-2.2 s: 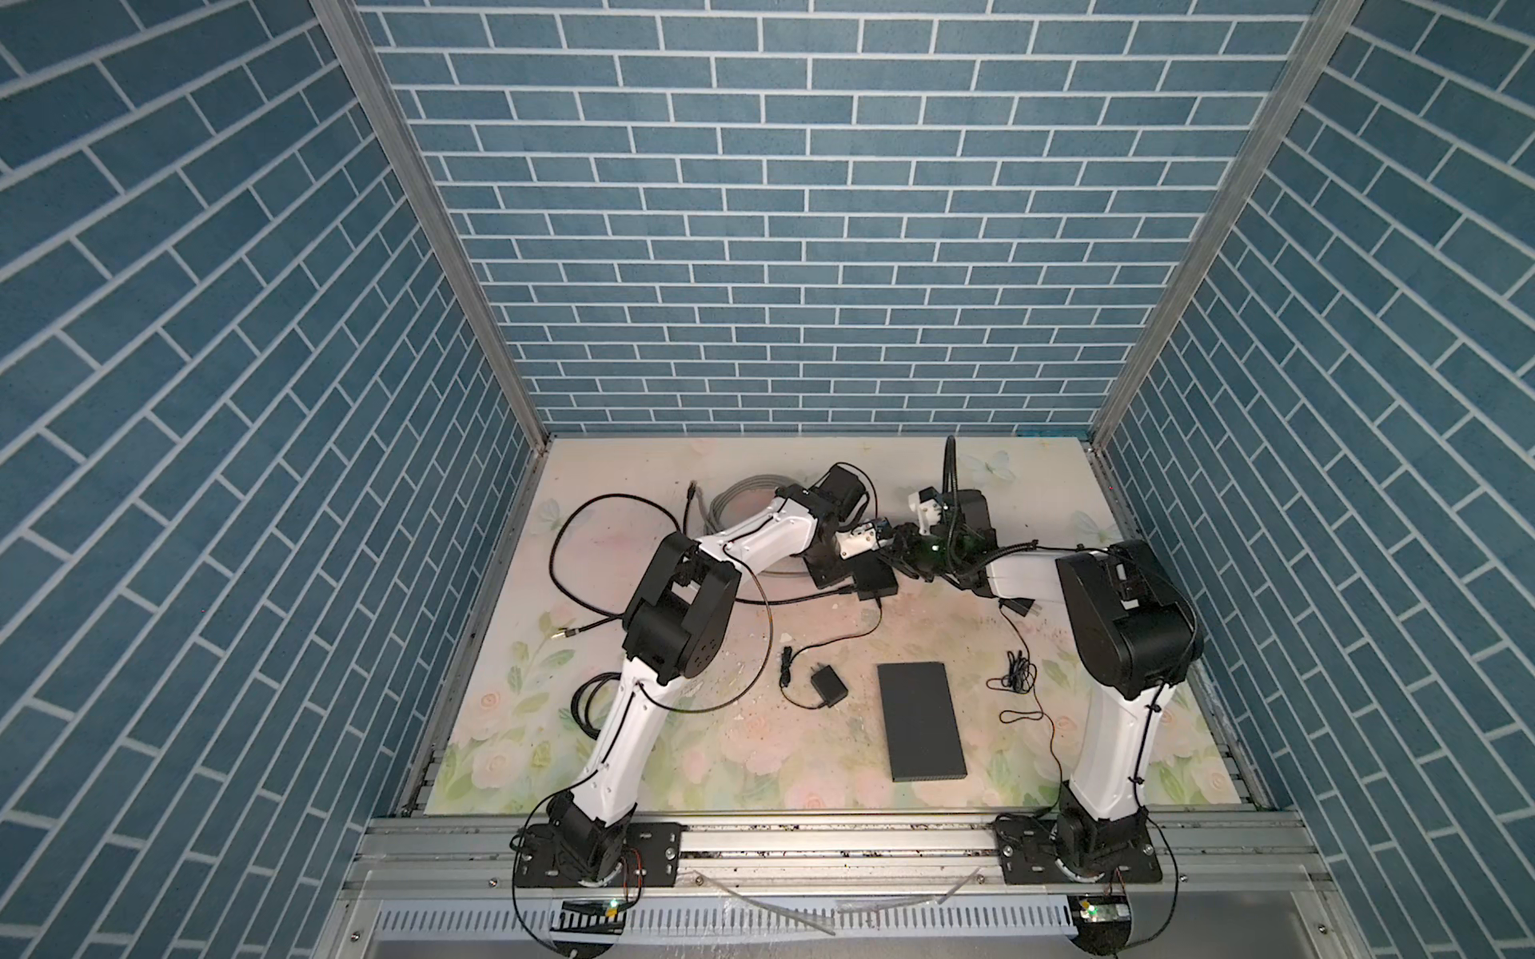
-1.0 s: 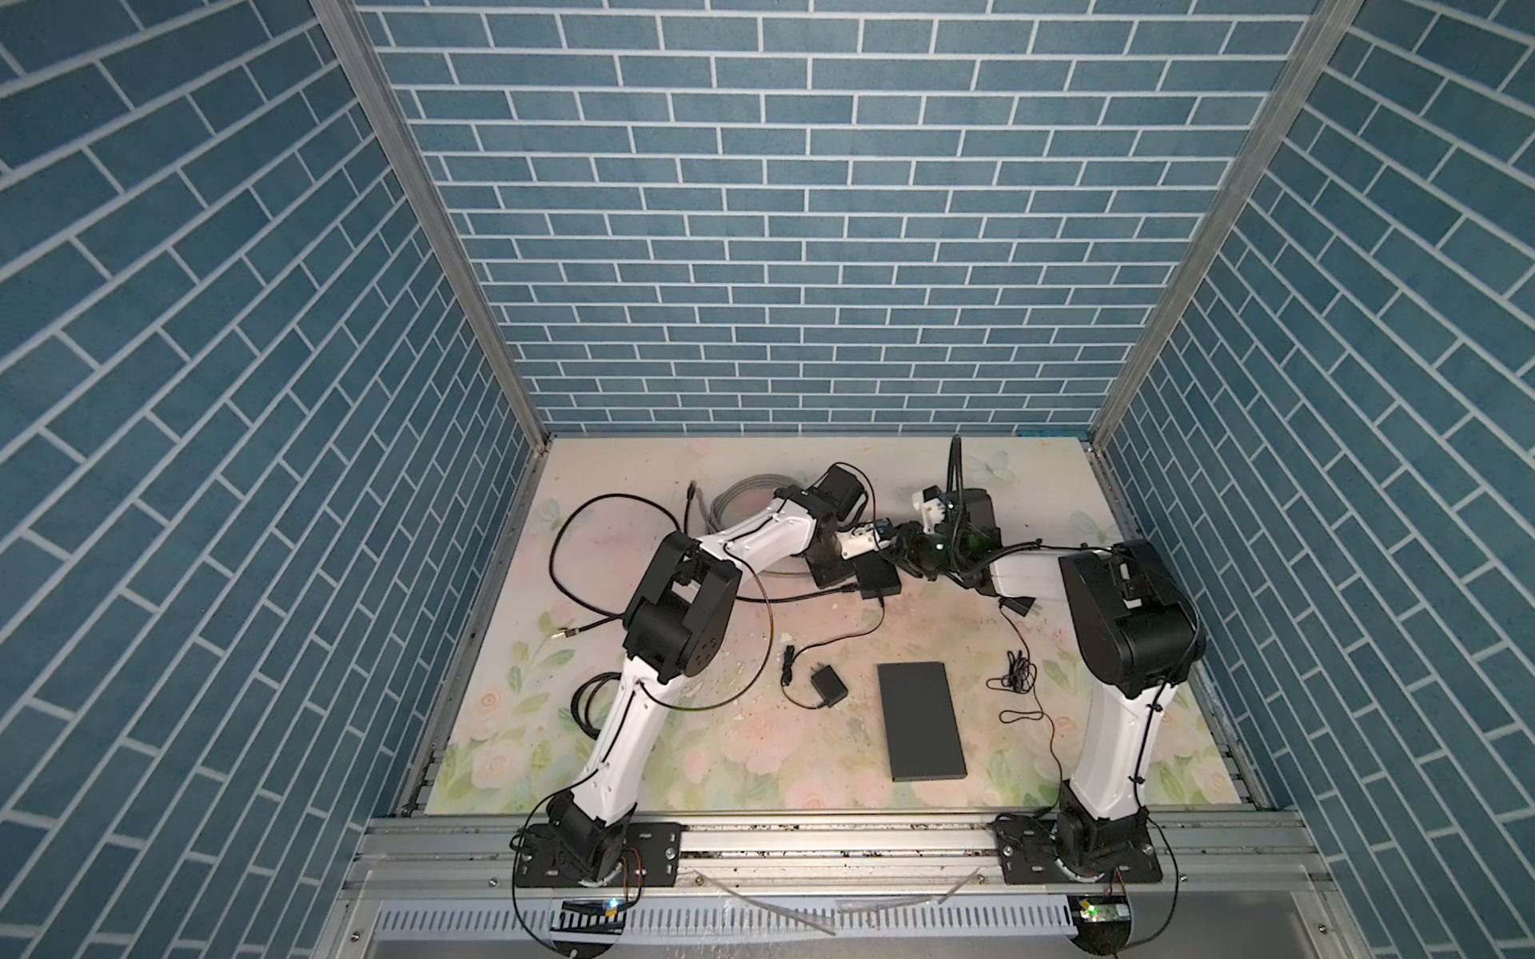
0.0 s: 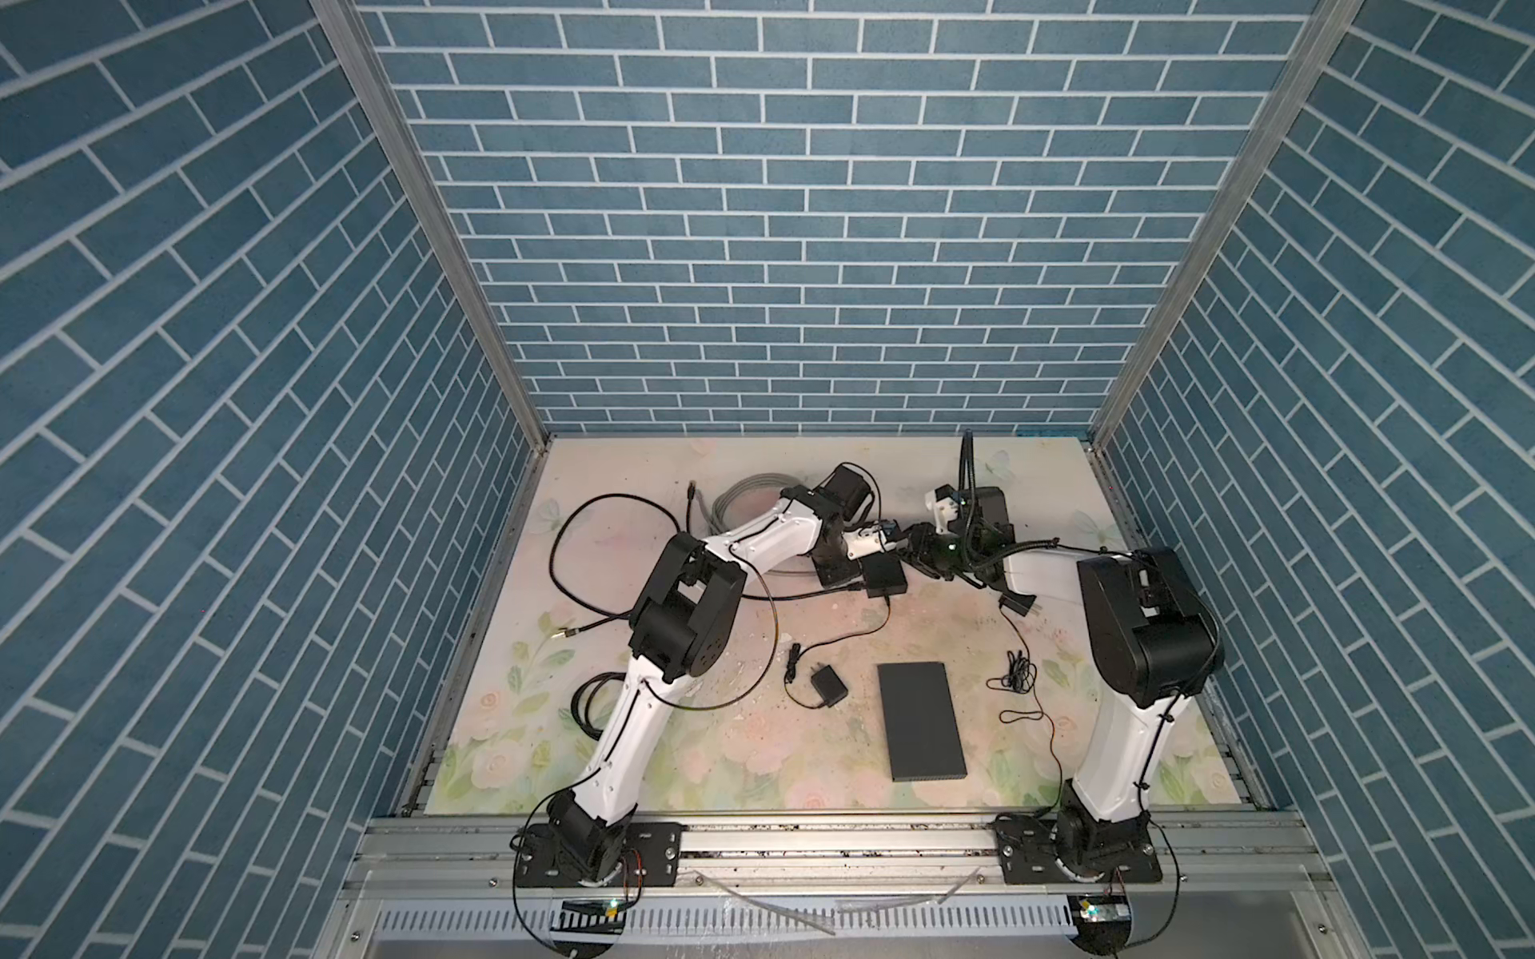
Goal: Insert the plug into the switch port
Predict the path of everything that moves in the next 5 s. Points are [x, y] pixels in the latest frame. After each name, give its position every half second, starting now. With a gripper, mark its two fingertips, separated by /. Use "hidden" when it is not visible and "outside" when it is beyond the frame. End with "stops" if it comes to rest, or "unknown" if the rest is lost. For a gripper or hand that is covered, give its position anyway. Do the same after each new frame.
robot's right gripper: [886, 545]/[898, 553] [882, 544]/[894, 552] [881, 542]/[892, 549] [886, 538]/[898, 546] [902, 551]/[914, 560] [887, 558]/[898, 564] [888, 561]/[898, 565] [883, 557]/[893, 560] [880, 556]/[888, 559] [891, 557]/[899, 563] [928, 553]/[941, 561]

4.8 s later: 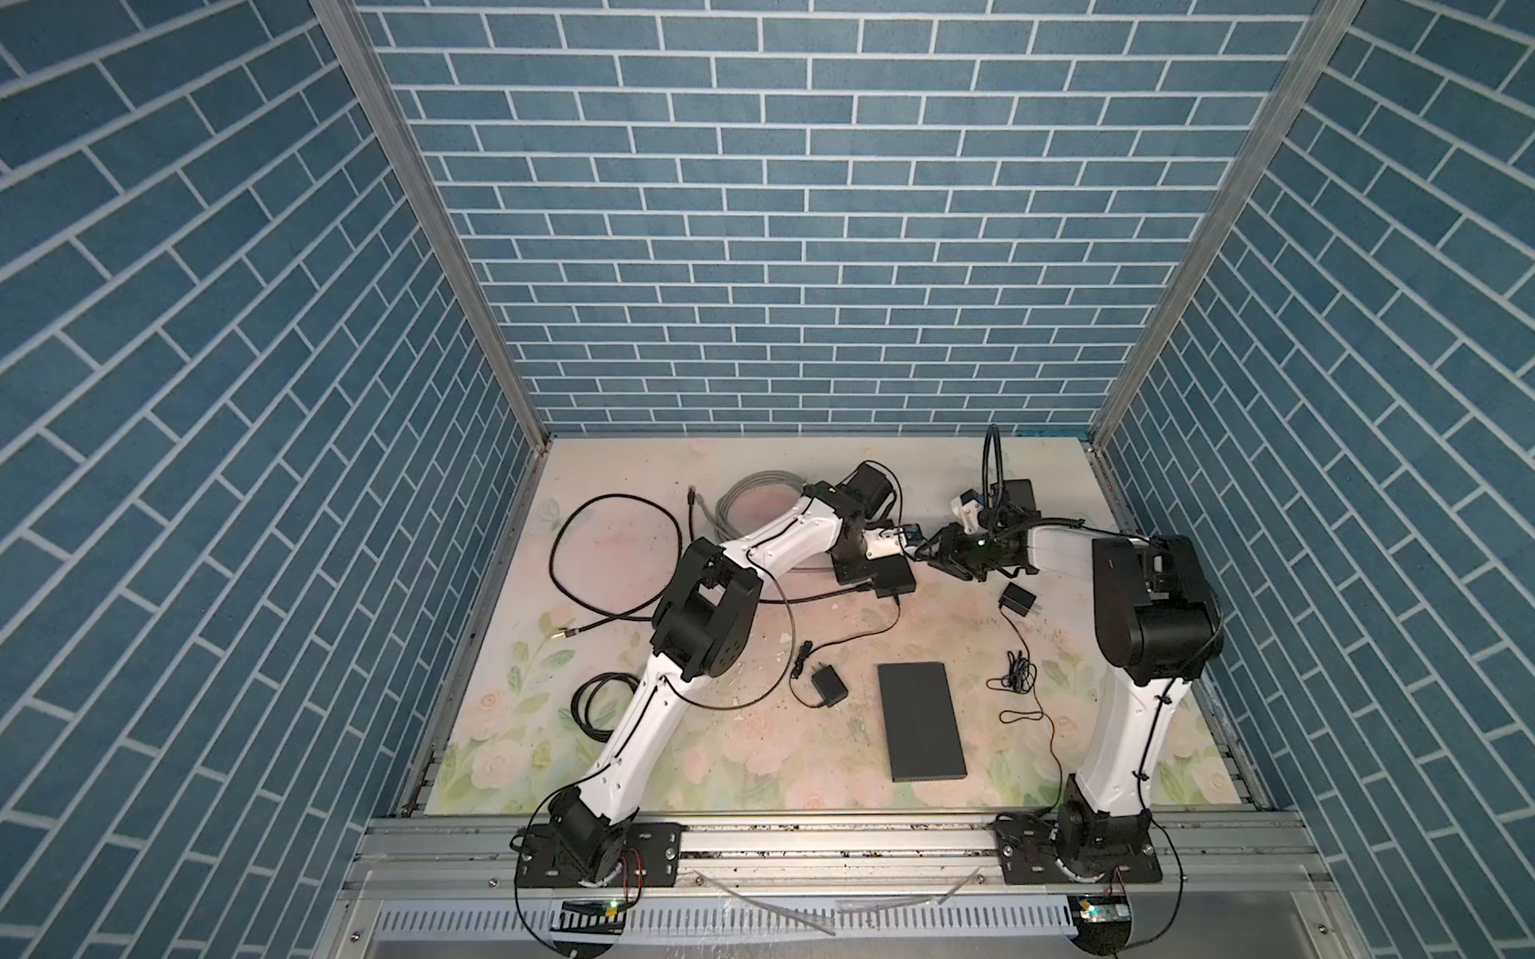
black ethernet cable: [628, 566] [628, 566] [628, 566] [628, 566] [628, 566] [628, 566] [629, 567] [637, 568] [655, 568] [672, 569] [680, 570]
robot's left gripper: [857, 561]/[861, 575] [796, 467]/[830, 502] [739, 432]/[781, 462] [713, 540]/[727, 575] [683, 575]/[691, 608] [677, 587]/[685, 618] [673, 620]/[680, 641] [686, 621]/[686, 622] [736, 577]/[737, 578] [757, 580]/[757, 581] [763, 583]/[763, 585]
robot's right gripper: [917, 554]/[929, 562] [929, 543]/[943, 551] [913, 544]/[927, 551] [911, 550]/[925, 556] [914, 557]/[929, 563] [912, 561]/[927, 566] [906, 565]/[921, 570] [898, 572]/[912, 575] [831, 553]/[840, 558] [800, 555]/[805, 561] [796, 567]/[805, 571]

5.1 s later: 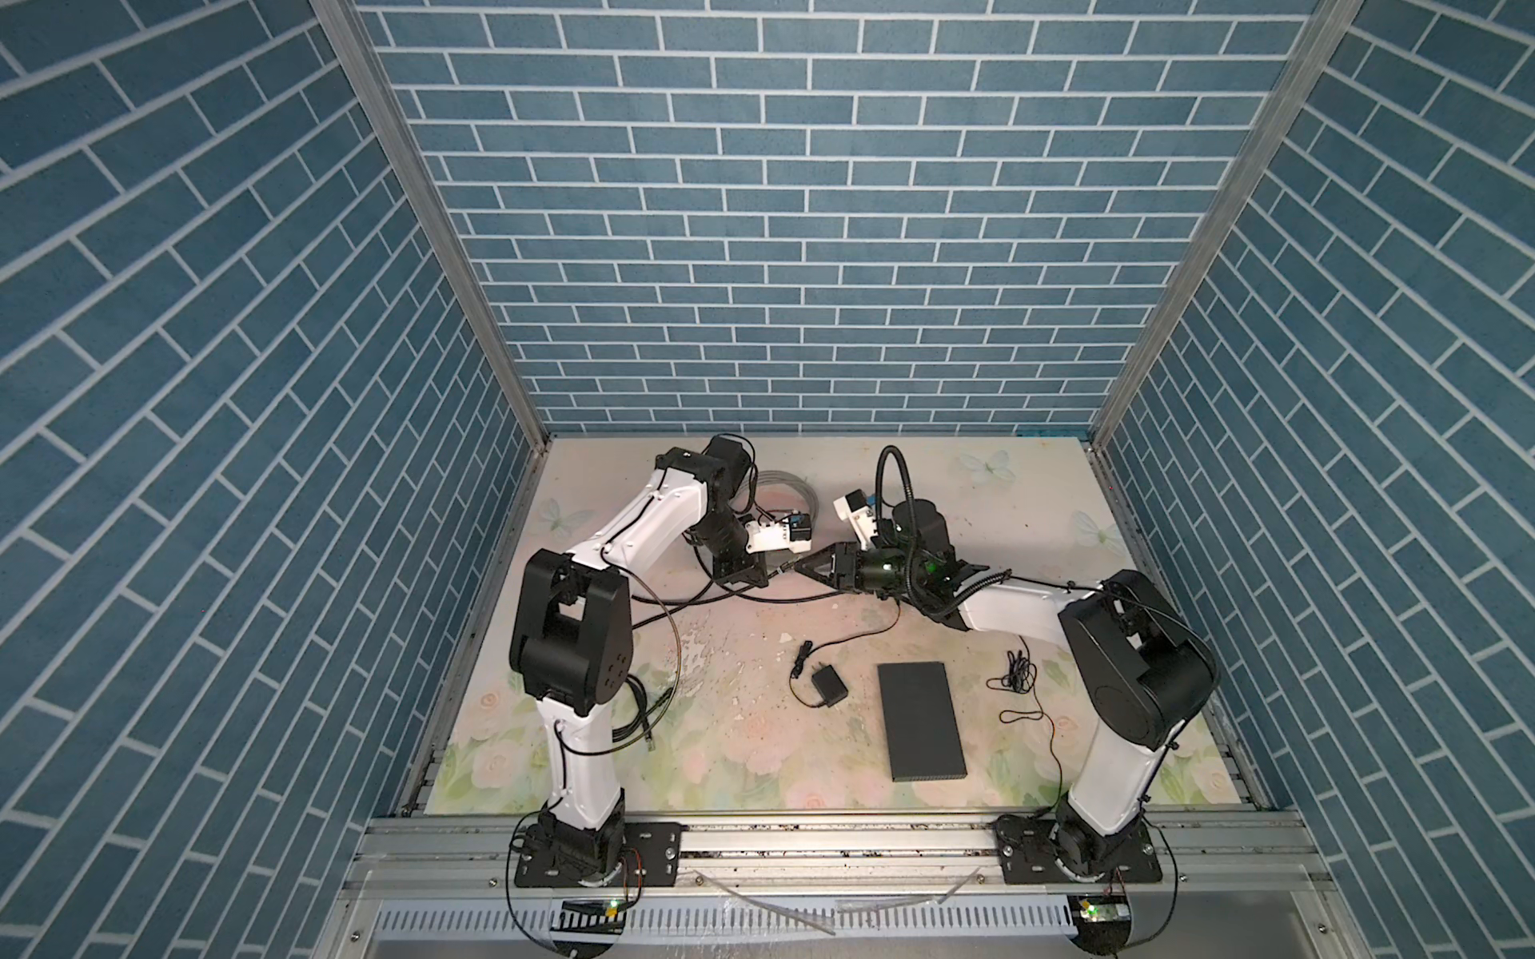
robot's left gripper: [764, 584]/[764, 585] [769, 586]/[769, 588] [769, 571]/[772, 589] [768, 564]/[773, 582] [771, 554]/[777, 567] [784, 547]/[788, 556] [790, 555]/[791, 557] [798, 541]/[799, 543] [828, 544]/[829, 546] [843, 544]/[844, 546] [849, 567]/[850, 568]
robot's right gripper: [796, 566]/[804, 569] [793, 557]/[797, 558] [796, 558]/[797, 559] [802, 550]/[803, 552] [807, 542]/[808, 543] [811, 541]/[811, 543] [817, 542]/[818, 545] [905, 522]/[915, 532] [903, 530]/[919, 537] [892, 537]/[908, 543] [896, 547]/[913, 550]

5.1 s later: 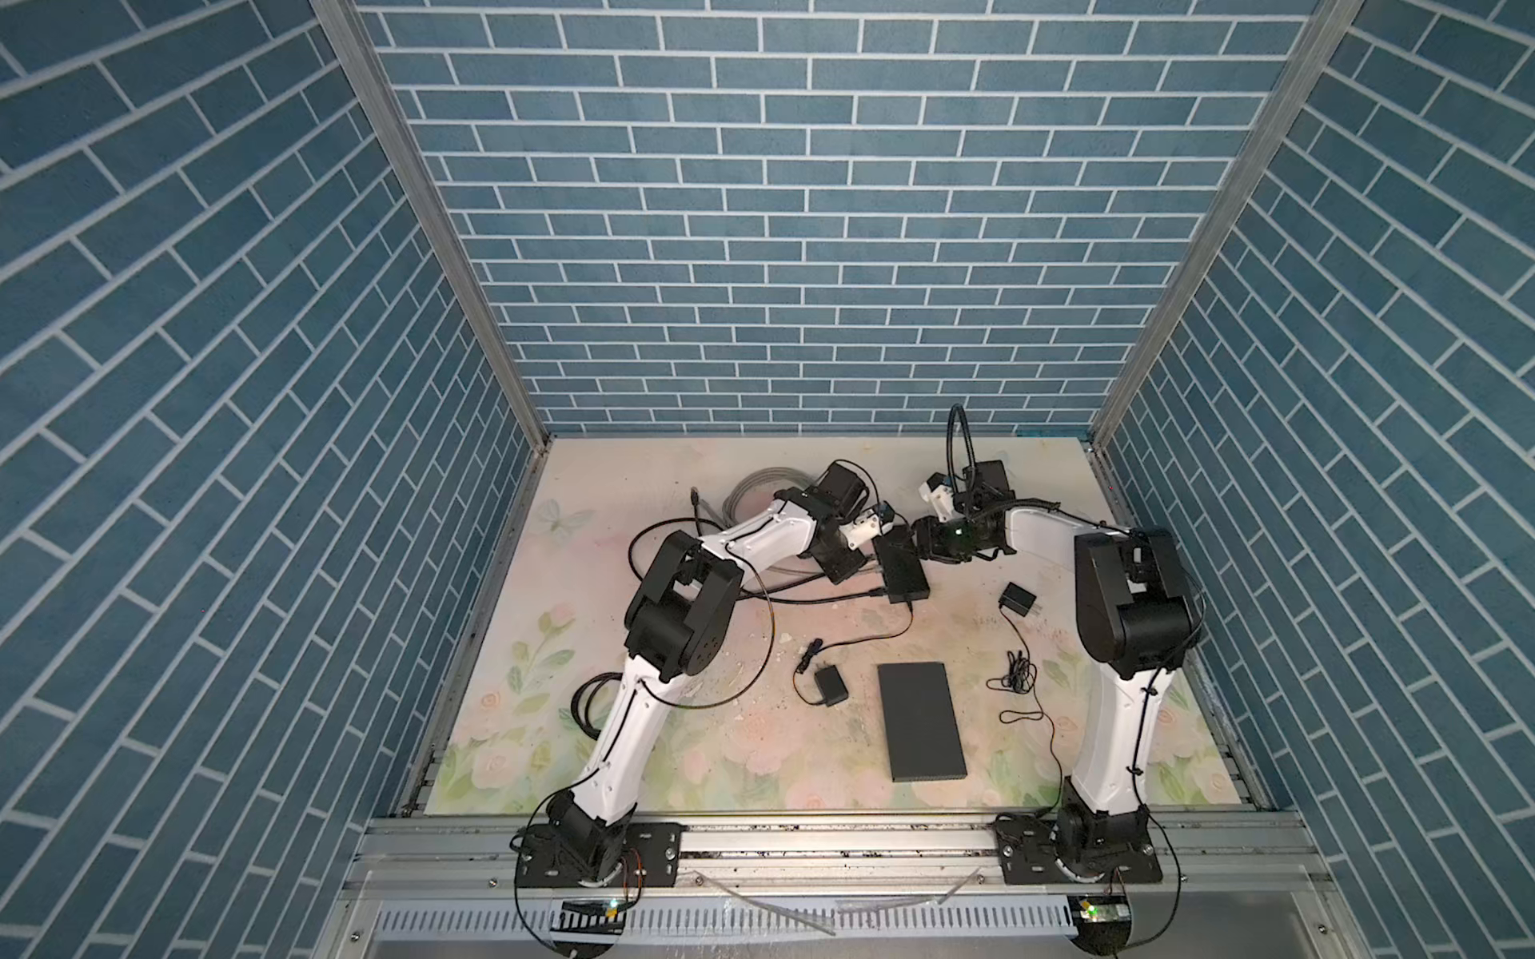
robot's right gripper: [896, 548]/[913, 551] [893, 554]/[909, 557] [893, 560]/[909, 563] [893, 556]/[909, 557] [894, 561]/[908, 561] [897, 573]/[910, 574] [894, 557]/[909, 559] [888, 543]/[906, 548] [884, 536]/[901, 542] [870, 535]/[886, 540] [861, 539]/[876, 543]

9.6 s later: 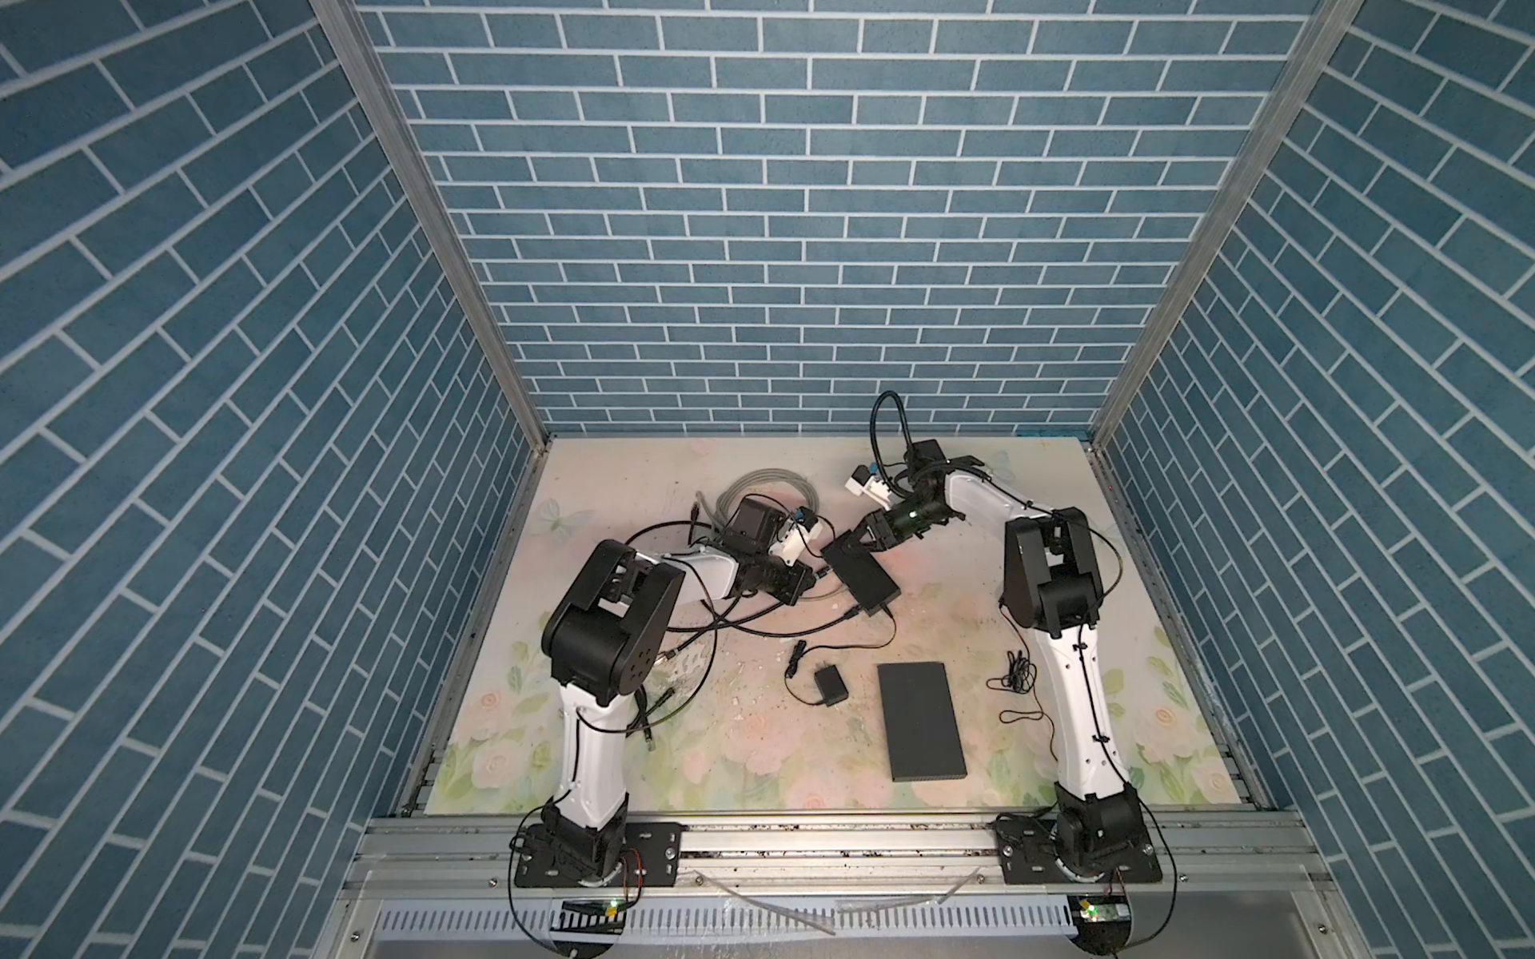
robot's right gripper: [841, 555]/[848, 551] [840, 550]/[853, 547] [860, 543]/[883, 542] [858, 547]/[875, 546] [858, 546]/[871, 547] [855, 541]/[871, 544] [878, 539]/[902, 545] [871, 553]/[887, 554] stops

